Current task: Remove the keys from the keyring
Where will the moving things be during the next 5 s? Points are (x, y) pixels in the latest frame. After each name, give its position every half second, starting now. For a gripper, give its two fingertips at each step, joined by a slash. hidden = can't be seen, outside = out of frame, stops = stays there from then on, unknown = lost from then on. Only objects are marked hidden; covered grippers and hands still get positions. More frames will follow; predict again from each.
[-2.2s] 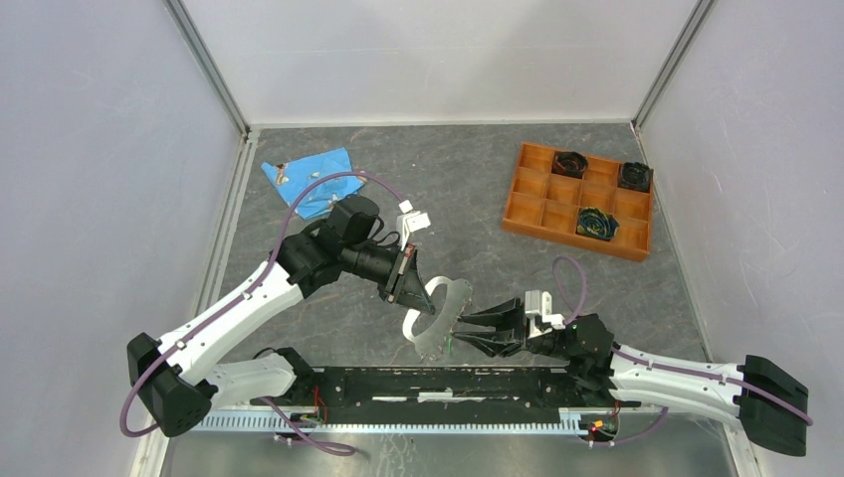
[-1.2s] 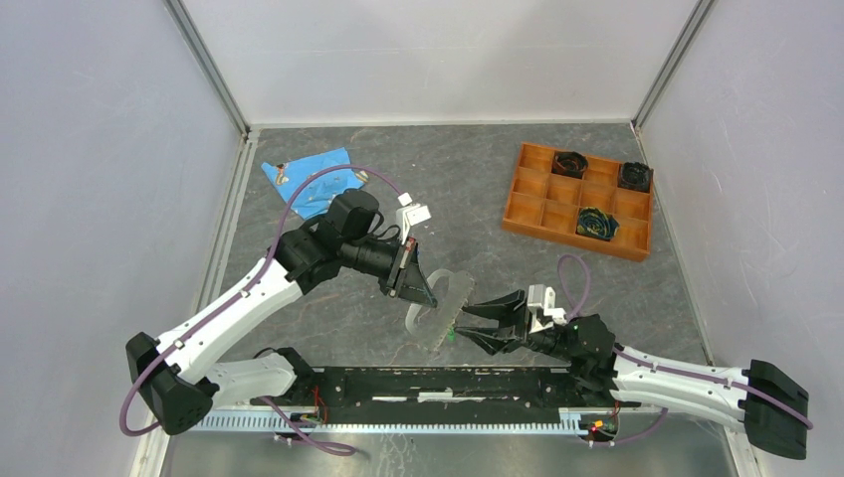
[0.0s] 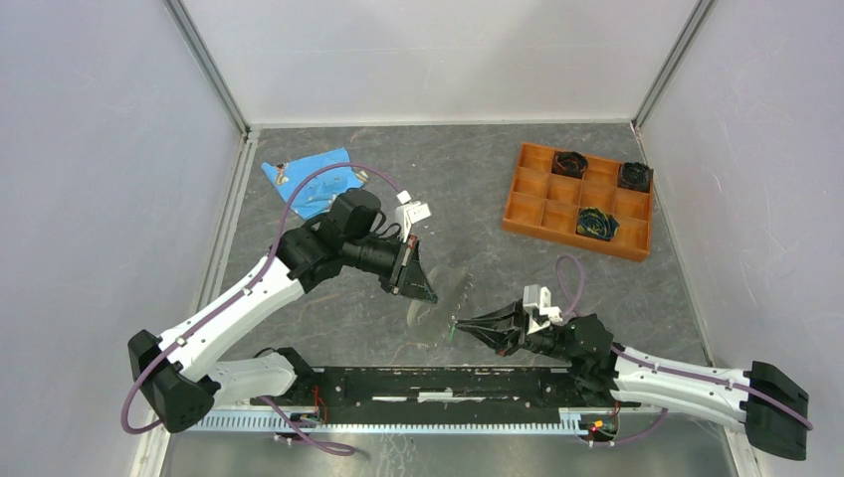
key with green tag: (452, 328) (451, 327) (447, 328) (444, 326) (445, 325) (446, 325) (446, 323) stops

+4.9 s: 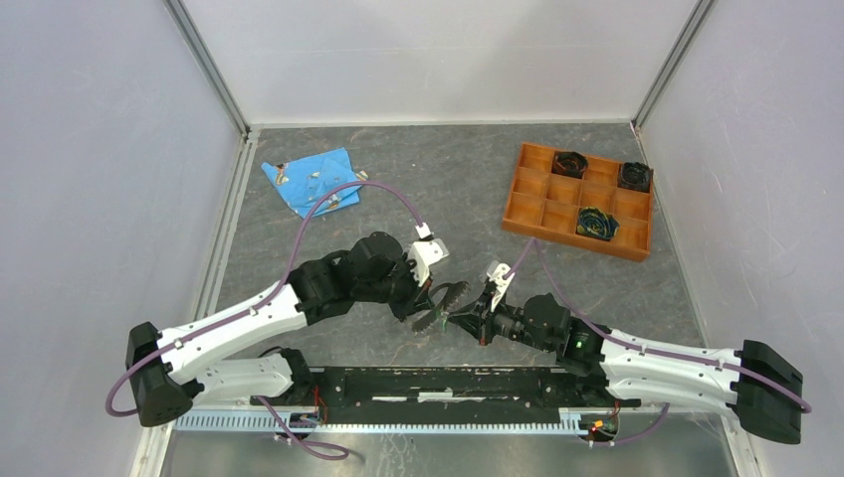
large metal keyring plate: (439, 306) (439, 306) (438, 303) (439, 301) (440, 312) (447, 326) (440, 336) (445, 344) (459, 348) (454, 347) (445, 349)
key with green tag: (443, 318) (445, 317) (455, 302) (456, 300) (443, 312) (442, 324) (451, 336) (461, 346) (466, 349) (463, 350) (458, 352)
robot's left gripper: (434, 306)/(434, 306) (434, 306)/(434, 306) (432, 301)/(432, 301) (417, 275)/(425, 282) (434, 285)/(435, 287) (438, 296)/(439, 299) (445, 304)/(445, 309) (456, 317)/(455, 323) (459, 324)/(457, 331) (455, 330)/(453, 336) (456, 330)/(453, 340)
robot's right gripper: (449, 314)/(449, 314) (450, 313)/(450, 313) (460, 294)/(460, 294) (453, 288)/(453, 288) (444, 302)/(444, 302) (447, 309)/(447, 309) (456, 323)/(456, 323) (463, 339)/(463, 339) stops

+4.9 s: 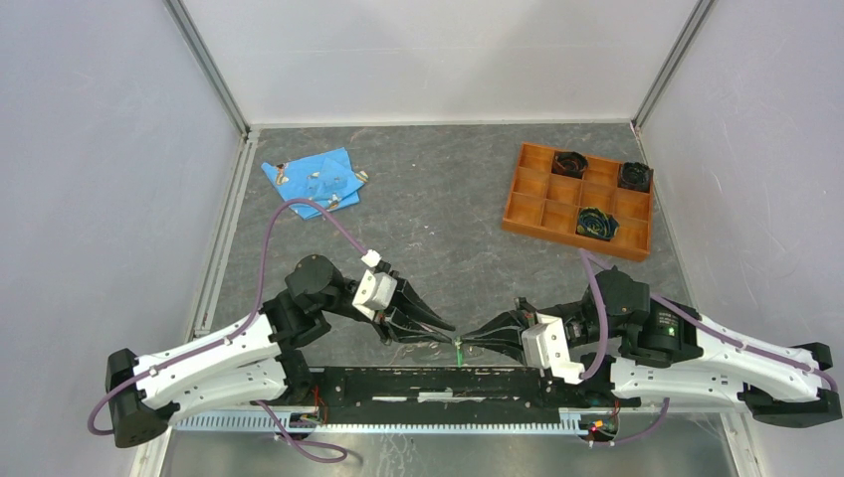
large metal keyring plate: (444, 348) (446, 351) (448, 347) (459, 334) (459, 321) (451, 306) (450, 303) (449, 299) (447, 296) (439, 287) (439, 288)
key with green tag: (459, 352) (458, 350) (463, 349) (470, 325) (463, 311) (460, 302) (459, 302) (458, 298) (458, 296) (455, 287) hidden
robot's left gripper: (455, 330)/(453, 338) (458, 332)/(455, 342) (458, 336)/(458, 337) (458, 322)/(458, 322) (455, 304)/(455, 304) (453, 294)/(453, 294) (450, 287)/(450, 287) (449, 287)/(449, 287) (448, 283)/(448, 283) (441, 268)/(441, 268) (444, 268)/(444, 268)
robot's right gripper: (460, 340)/(460, 340) (456, 340)/(456, 340) (456, 334)/(456, 334) (463, 317)/(463, 317) (464, 306)/(464, 306) (464, 304)/(464, 304) (463, 298)/(463, 298) (463, 295)/(463, 295) (460, 293)/(460, 293) (453, 284)/(453, 284) (457, 276)/(457, 276)

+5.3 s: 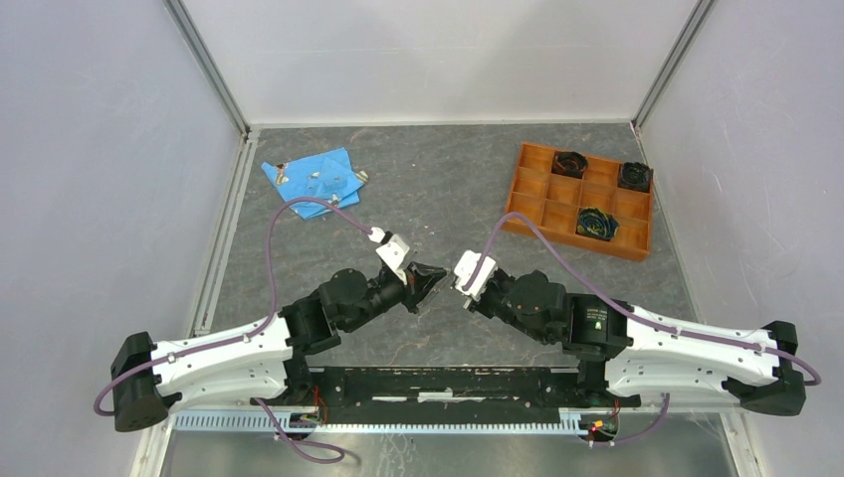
large metal keyring plate: (439, 289) (443, 296) (451, 311) (458, 317) (458, 305) (451, 296) (443, 291) (433, 266) (427, 258) (428, 275) (433, 298)
key with green tag: hidden hidden hidden hidden (468, 310) (462, 297) (457, 287) (449, 262) (439, 271) (430, 290) (426, 298)
robot's left gripper: (445, 270)/(445, 270) (450, 275)/(450, 275) (456, 298)/(456, 298) (461, 314)/(461, 314) (443, 278)/(449, 291) (439, 273)/(446, 287) (432, 275)/(438, 288) (444, 267)/(449, 281) (427, 259)/(435, 271) (423, 254)/(430, 266) (430, 270)/(436, 283)
robot's right gripper: (458, 274)/(458, 274) (460, 277)/(460, 277) (462, 292)/(462, 292) (463, 310)/(463, 310) (459, 294)/(459, 294) (453, 281)/(453, 281) (453, 272)/(453, 272) (439, 231)/(439, 231) (437, 243)/(437, 243) (436, 279)/(436, 279) (437, 287)/(437, 287)

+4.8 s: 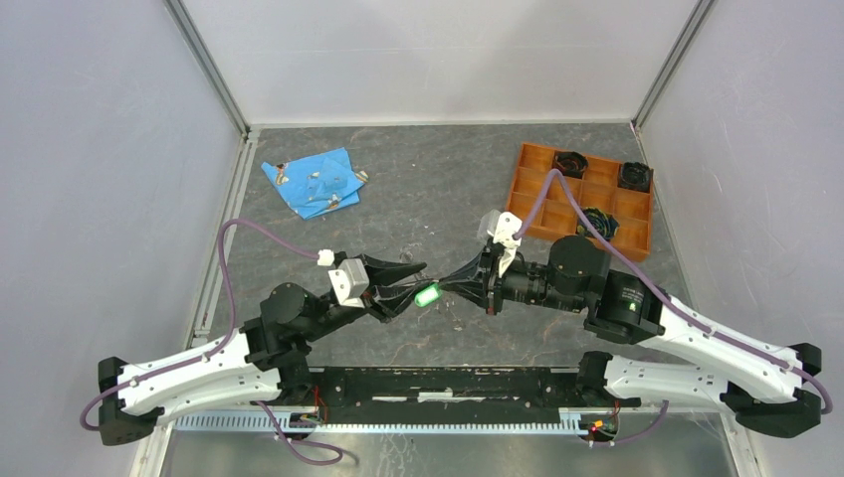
large metal keyring plate: (433, 290) (434, 311) (435, 313) (431, 306) (435, 306) (434, 310) (437, 310) (441, 308) (437, 313) (441, 309) (438, 306)
key with green tag: (427, 295) (425, 304) (428, 305) (434, 302) (439, 299) (440, 300) (441, 305) stops
robot's left gripper: (428, 265)/(435, 278) (429, 274)/(434, 288) (428, 282)/(432, 297) (426, 288)/(430, 303) (437, 287)/(440, 302) (441, 286)/(444, 304) (440, 300)/(441, 319) (427, 299)/(428, 318) (425, 285)/(428, 306) (436, 284)/(439, 303) (440, 285)/(442, 300)

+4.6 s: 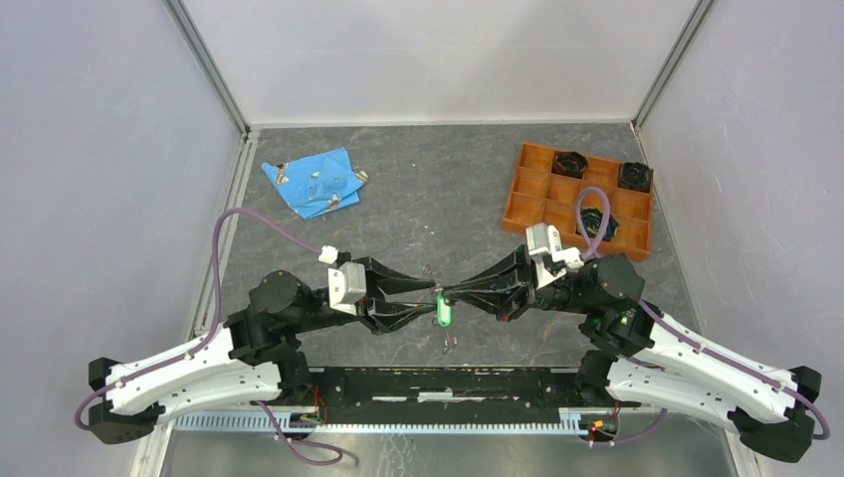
key with green tag: (443, 308) (445, 307) (448, 304) (455, 301) (450, 296) stops

